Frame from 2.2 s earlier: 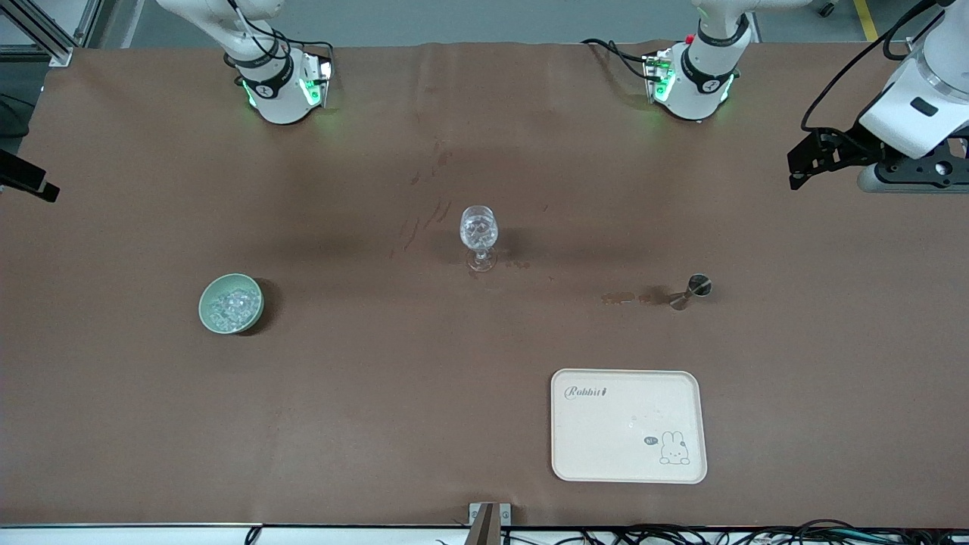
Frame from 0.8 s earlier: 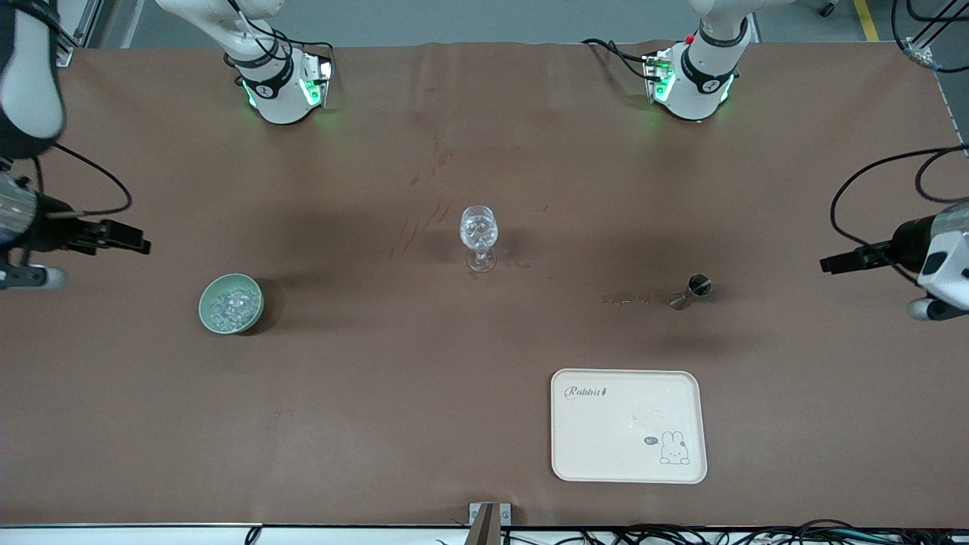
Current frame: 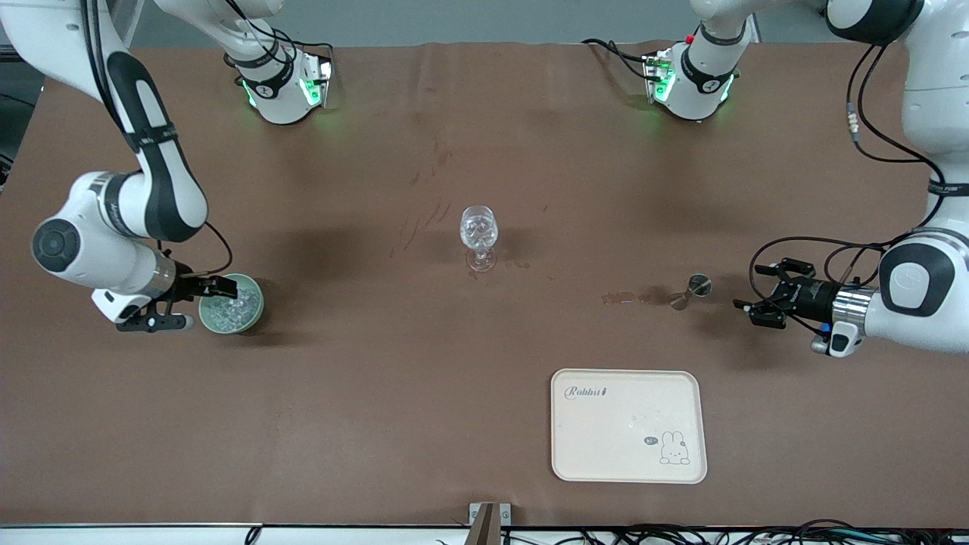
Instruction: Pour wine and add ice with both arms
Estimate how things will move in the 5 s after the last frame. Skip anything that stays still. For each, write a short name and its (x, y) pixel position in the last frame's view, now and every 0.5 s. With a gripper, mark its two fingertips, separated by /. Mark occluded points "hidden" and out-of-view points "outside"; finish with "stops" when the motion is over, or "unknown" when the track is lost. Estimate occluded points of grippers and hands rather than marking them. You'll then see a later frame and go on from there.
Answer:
metal jigger: (692, 292) (692, 292) (692, 292) (692, 292) (692, 292) (692, 292) (671, 289) (646, 286) (609, 284) (555, 254) (505, 225)
robot's left gripper: (735, 302)/(754, 270) (712, 312)/(721, 278) (696, 305)/(704, 279) (687, 305)/(694, 280) (682, 304)/(687, 283) (679, 299)/(683, 285) (675, 295)/(677, 287) (634, 291)/(638, 282) (599, 288)/(603, 279) (542, 262)/(546, 252) (518, 234)/(522, 224)
robot's right gripper: (193, 297)/(233, 294) (212, 304)/(240, 302) (220, 305)/(242, 303) (223, 303)/(244, 301) (225, 303)/(243, 301) (224, 305)/(242, 303) (227, 306)/(238, 304) (220, 304)/(231, 303) (157, 300)/(169, 301) (85, 237)/(99, 238) (37, 184)/(53, 186)

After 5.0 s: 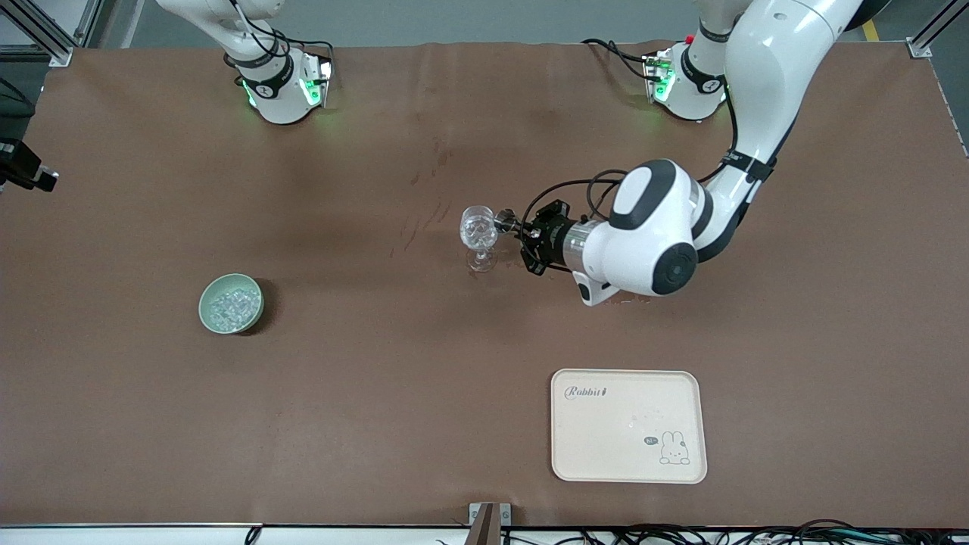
metal jigger: (506, 226) (492, 220) (484, 216) (484, 217) (484, 218) (530, 256) (598, 312) (666, 369) (684, 413) (672, 426) (667, 428)
robot's left gripper: (518, 235)/(522, 225) (506, 225)/(508, 215) (504, 223)/(506, 213) (503, 222)/(505, 212) (508, 227)/(509, 217) (513, 238)/(515, 228) (568, 289)/(570, 277) (663, 372)/(661, 360) (683, 424)/(678, 414) (667, 435)/(662, 425) (663, 436)/(657, 426)
robot's right gripper: (37, 184)/(53, 186) (39, 185)/(55, 187) (39, 185)/(55, 187) (39, 185)/(55, 187) (39, 185)/(55, 187) (44, 186)/(59, 187) (165, 174)/(181, 176) (341, 182)/(355, 185) (433, 208)/(446, 212) (458, 211)/(470, 216) (465, 213)/(476, 218)

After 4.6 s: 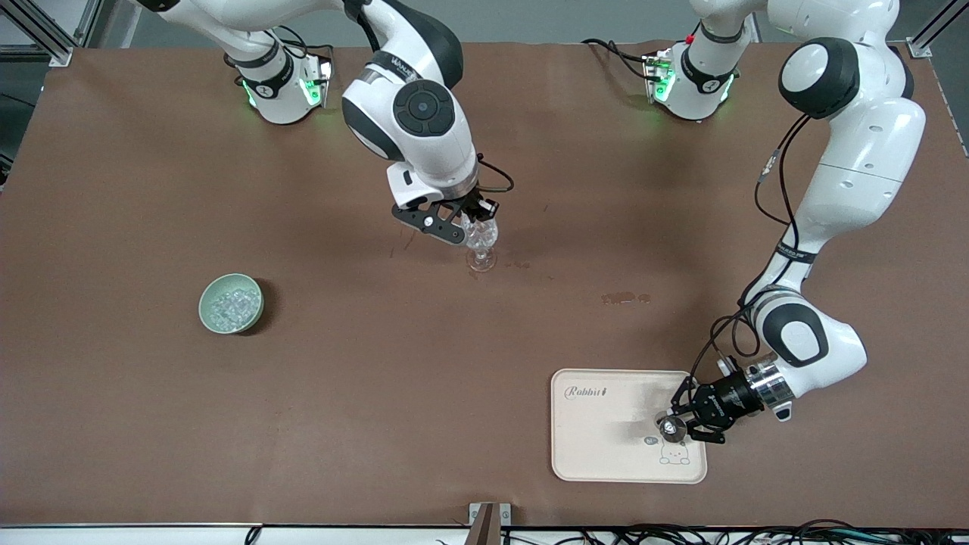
robot's left gripper: (665, 434)/(660, 425) (661, 436)/(656, 426) (658, 435)/(652, 426) (659, 433)/(652, 423) (671, 446)/(648, 408) (685, 447)/(660, 403) (692, 412)/(675, 366) (721, 390)/(723, 346) (711, 353)/(746, 320) (761, 286)/(822, 269) (814, 219)/(879, 211)
robot's right gripper: (461, 212)/(473, 217) (467, 212)/(478, 217) (471, 209)/(482, 214) (469, 210)/(486, 217) (466, 211)/(488, 220) (394, 207)/(439, 230) (197, 211)/(253, 238) (44, 198)/(113, 212) outside/(56, 204) outside/(68, 204) (1, 199)/(70, 203)

